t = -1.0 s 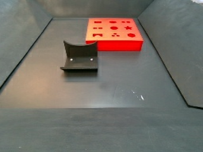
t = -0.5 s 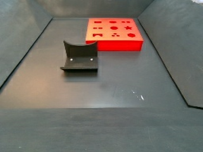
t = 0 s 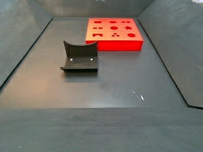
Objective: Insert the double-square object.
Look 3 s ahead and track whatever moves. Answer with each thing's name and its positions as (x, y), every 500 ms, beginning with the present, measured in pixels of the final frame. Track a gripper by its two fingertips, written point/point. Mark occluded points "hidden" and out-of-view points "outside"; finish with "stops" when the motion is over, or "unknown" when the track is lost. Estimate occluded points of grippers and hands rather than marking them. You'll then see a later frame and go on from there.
blue-grey double-square peg: (100, 1) (100, 6) (98, 10) (98, 13) stops
robot gripper: outside outside outside outside outside (94, 4)/(105, 4) (94, 8)/(106, 9)

